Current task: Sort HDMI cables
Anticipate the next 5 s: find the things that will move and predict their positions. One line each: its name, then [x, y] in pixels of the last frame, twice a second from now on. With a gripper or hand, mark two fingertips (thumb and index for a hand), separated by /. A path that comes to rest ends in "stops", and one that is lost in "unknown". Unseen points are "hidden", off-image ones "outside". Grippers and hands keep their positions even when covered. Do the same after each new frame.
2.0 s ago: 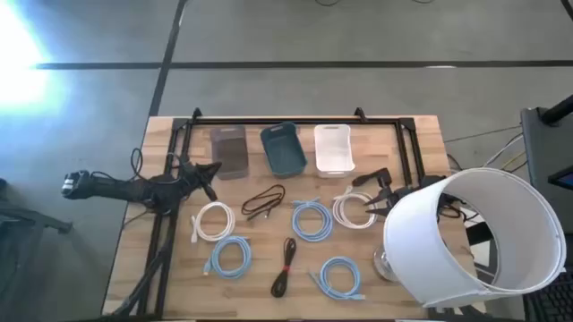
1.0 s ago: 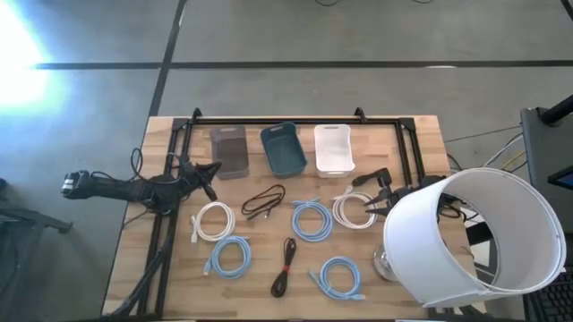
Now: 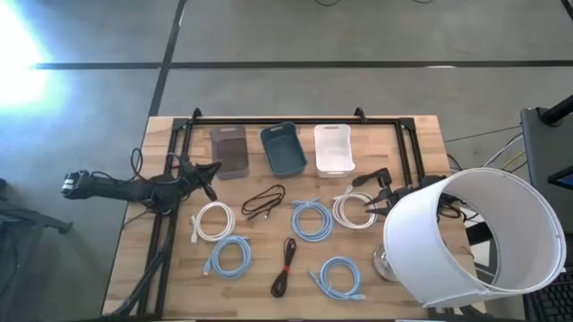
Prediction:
robot's left gripper: [221, 165]/[221, 165] [221, 165]/[221, 165] [221, 165]/[221, 165] [221, 165]/[221, 165] [221, 165]/[221, 165] [221, 165]/[221, 165] [222, 165]/[222, 165] [224, 163]/[225, 165] [237, 169]/[241, 179] [258, 184]/[261, 194] [267, 197]/[270, 207]
robot's right gripper: [365, 211]/[364, 206] [365, 210]/[364, 206] [365, 211]/[364, 206] [365, 211]/[364, 206] [365, 210]/[364, 206] [366, 210]/[365, 205] [371, 202]/[370, 198] [376, 178]/[377, 173] [365, 176]/[368, 164] [355, 170]/[359, 156] [344, 170]/[348, 156]

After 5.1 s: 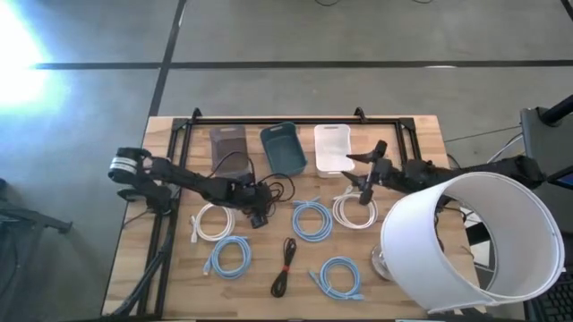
loosely looped black cable: [264, 199] [266, 199] [269, 194] [248, 159] [236, 145] [235, 147] stops
white bin: [334, 150] [334, 150] [334, 150] [334, 150] [334, 150] [334, 150] [339, 149] [345, 147] stops
lamp with white shade: [469, 242] [465, 245] [461, 241] [457, 237] stops
robot's left gripper: [265, 197]/[268, 206] [265, 200]/[266, 205] [266, 193]/[266, 193] [240, 158]/[241, 158] [230, 143]/[231, 143] [235, 147]/[239, 150] [232, 137]/[238, 140] [235, 139]/[241, 143] [237, 141]/[243, 146] stops
robot's right gripper: [341, 171]/[345, 157] [330, 173]/[334, 159] [334, 173]/[338, 159] [338, 168]/[345, 157] [338, 172]/[344, 161] [338, 172]/[344, 161] [347, 177]/[353, 166] [349, 177]/[355, 166] [361, 176]/[368, 166] [361, 180]/[367, 170] [361, 187]/[366, 176]

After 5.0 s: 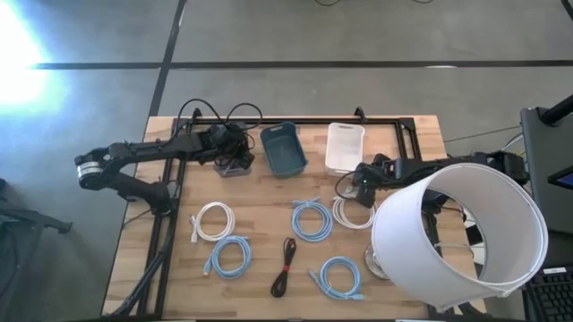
bundled black cable: [369, 177] [365, 176] [347, 173] [328, 170] [308, 168] [280, 167] [275, 167] [274, 168] [272, 169] [256, 162] [240, 156]
robot's left gripper: [239, 142]/[244, 146] [239, 142]/[244, 146] [240, 143]/[245, 148] [248, 152]/[251, 158] [276, 172]/[276, 179] [272, 168]/[273, 174] [268, 168]/[270, 173] [272, 168]/[273, 173] [272, 170]/[272, 172] [259, 164]/[260, 166] [225, 145]/[227, 147]
robot's right gripper: [361, 187]/[366, 176] [363, 185]/[368, 176] [369, 182]/[369, 182] [333, 171]/[333, 171] [296, 162]/[296, 162] [269, 166]/[269, 165] [269, 166]/[270, 166] [267, 170]/[268, 169] [268, 171]/[268, 169] [281, 170]/[284, 163] [284, 171]/[288, 163]

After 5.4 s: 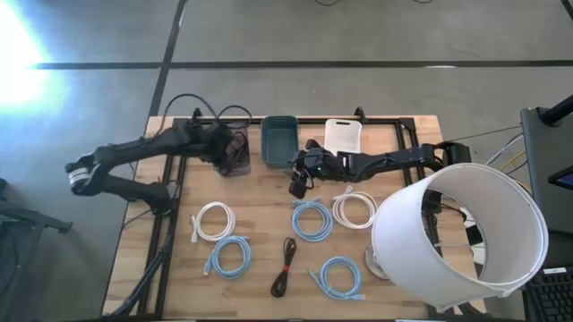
robot's left gripper: [220, 152]/[222, 154] [228, 152]/[231, 156] [220, 139]/[223, 144] [227, 140]/[230, 144] [235, 150]/[238, 155] [235, 151]/[238, 155] [235, 151]/[238, 155] [238, 155]/[240, 159] [240, 153]/[243, 157] [240, 153]/[243, 157] [242, 162]/[244, 166]
robot's right gripper: [284, 171]/[288, 163] [286, 172]/[289, 164] [292, 181]/[294, 172] [296, 226]/[292, 218] [293, 241]/[288, 234] [291, 246]/[287, 240] [286, 241]/[286, 241] [283, 241]/[281, 238] [285, 247]/[281, 241] [287, 249]/[284, 246] [282, 241]/[282, 241]

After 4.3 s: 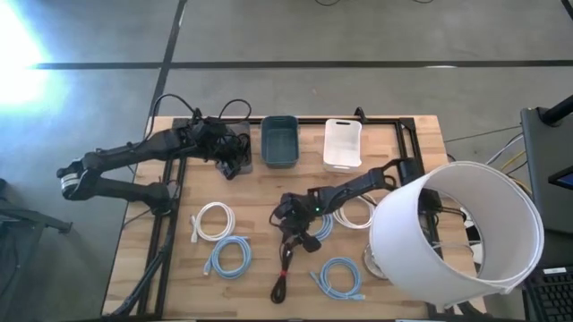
black cable with red tie: [282, 273] [277, 265] [265, 237] [259, 212] [258, 196] [258, 192] [257, 189] [256, 186] [253, 182] [250, 174] [239, 155]
robot's left gripper: [240, 153]/[243, 157] [240, 156]/[242, 160] [251, 174]/[252, 178] [255, 186]/[256, 190] [257, 189]/[258, 192] [257, 186]/[258, 190] [258, 182]/[259, 187] [261, 176]/[262, 183] [261, 174]/[262, 175] [258, 167]/[258, 168] [241, 138]/[242, 139]
robot's right gripper: [288, 250]/[283, 245] [285, 247]/[284, 246] [273, 211]/[273, 211] [271, 180]/[271, 180] [273, 176]/[273, 176] [271, 174]/[271, 173] [268, 171]/[268, 170] [266, 170]/[266, 169] [266, 170]/[266, 167] [274, 164]/[276, 155] [280, 170]/[283, 160]

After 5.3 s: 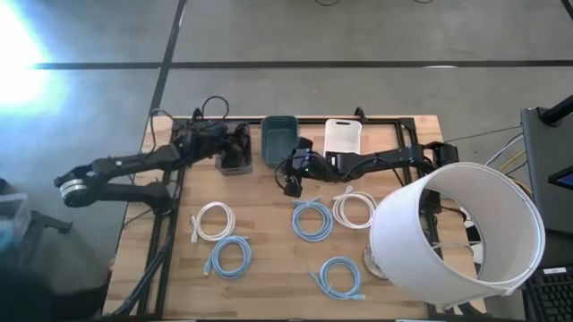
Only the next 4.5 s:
passerby's hand: outside [84, 115]/[90, 109] [106, 52]/[114, 55] outside outside outside outside outside outside outside
robot's left gripper: [238, 134]/[239, 135] [239, 135]/[244, 138] [234, 133]/[240, 138] [233, 142]/[238, 146] [229, 139]/[231, 141] [232, 139]/[238, 143] [249, 153]/[251, 161] [232, 197]/[231, 206] stops
robot's right gripper: [280, 170]/[282, 160] [278, 177]/[280, 167] [278, 177]/[280, 167] [279, 177]/[280, 167] [279, 177]/[280, 167] [279, 177]/[280, 167] [278, 184]/[279, 174] stops

